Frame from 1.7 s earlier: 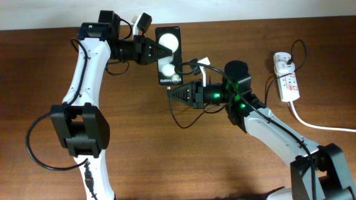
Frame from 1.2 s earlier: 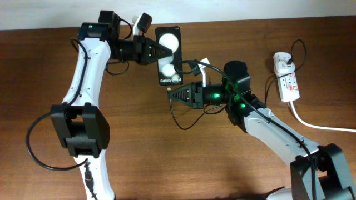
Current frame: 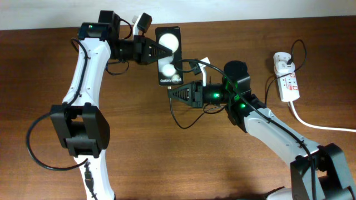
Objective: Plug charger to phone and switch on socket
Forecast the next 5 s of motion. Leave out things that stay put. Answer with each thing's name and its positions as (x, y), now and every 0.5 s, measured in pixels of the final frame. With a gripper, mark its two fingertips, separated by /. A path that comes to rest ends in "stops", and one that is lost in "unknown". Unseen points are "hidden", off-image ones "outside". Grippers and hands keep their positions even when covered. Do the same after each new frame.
robot's right gripper: (169, 93)/(169, 93) (172, 90)/(172, 90) (172, 90)/(172, 90) (172, 91)/(172, 91) (172, 93)/(172, 93) stops

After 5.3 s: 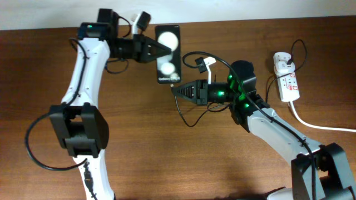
black Galaxy phone: (168, 54) (154, 47) (161, 48) (161, 48) (161, 48) (163, 48) (155, 46) (154, 45) (155, 46) stops
black charger cable: (238, 102) (236, 99) (233, 99) (233, 100) (233, 100) (233, 100) (233, 99) stops
robot's left gripper: (171, 50)/(171, 50) (155, 42)/(155, 42) (162, 43)/(162, 43) (163, 43)/(163, 43) (163, 43)/(163, 43) (165, 44)/(165, 43) (159, 42)/(159, 41) stops
robot's right gripper: (174, 90)/(174, 90) (171, 80)/(171, 80) (165, 82)/(165, 82) (165, 84)/(165, 84) (166, 83)/(166, 83) (166, 83)/(166, 83) (167, 80)/(167, 80) (163, 82)/(163, 82) (160, 83)/(160, 83) (160, 83)/(161, 83) (163, 81)/(163, 81)

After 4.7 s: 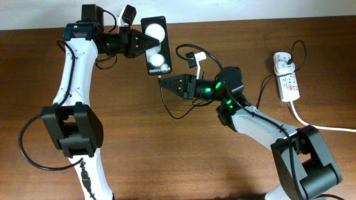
black Galaxy phone: (156, 46) (159, 47) (161, 48) (162, 53) (158, 79) (154, 95) (151, 100) (150, 102) stops
black charger cable: (229, 99) (230, 99) (231, 99) (231, 100) (229, 105) (229, 107) stops
robot's left gripper: (158, 41)/(158, 41) (159, 42)/(159, 41) (164, 43)/(164, 43) (167, 46)/(167, 45) (157, 75)/(158, 75) (154, 91)/(154, 91) (153, 98)/(154, 97) (136, 101)/(153, 91) (110, 64)/(135, 55) (105, 69)/(132, 60) (105, 69)/(132, 60)
robot's right gripper: (161, 82)/(161, 82) (163, 80)/(163, 80) (166, 81)/(166, 81) (166, 83)/(167, 82) (169, 99)/(181, 105) (177, 102)/(194, 110) (178, 104)/(195, 112) (178, 105)/(195, 112) (179, 107)/(190, 109) (213, 106)/(219, 106) (285, 84)/(285, 84)

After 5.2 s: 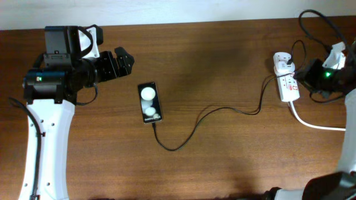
robot's right gripper: (295, 76)/(295, 76) (310, 77)/(310, 77) (312, 68)/(312, 68) (303, 73)/(303, 73) (296, 73)/(296, 73) (295, 71)/(295, 71) (294, 73)/(294, 73) (292, 74)/(293, 74) (291, 75)/(291, 75) (291, 76)/(291, 76) (301, 54)/(301, 54)

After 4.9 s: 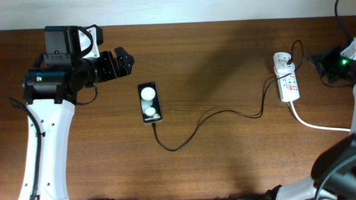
robot's left gripper: (105, 69)/(132, 60) (105, 69)/(132, 60) (105, 69)/(131, 60) (105, 69)/(131, 60) (105, 69)/(131, 60) (105, 69)/(131, 60) (105, 69)/(131, 60) (105, 69)/(131, 60) (105, 69)/(131, 60) (103, 69)/(130, 60) (90, 79)/(120, 74)
robot's right gripper: (307, 56)/(307, 56) (238, 77)/(238, 77) (232, 123)/(235, 122) (240, 124)/(271, 121) (247, 107)/(279, 107) (250, 112)/(279, 114) (250, 119)/(277, 121) stops

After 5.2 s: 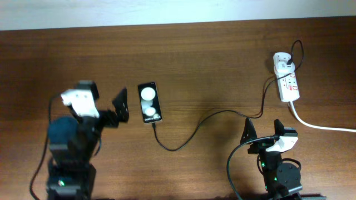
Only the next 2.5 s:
robot's left gripper: (93, 89)/(123, 89) (96, 112)/(128, 118) (97, 123)/(128, 127) stops

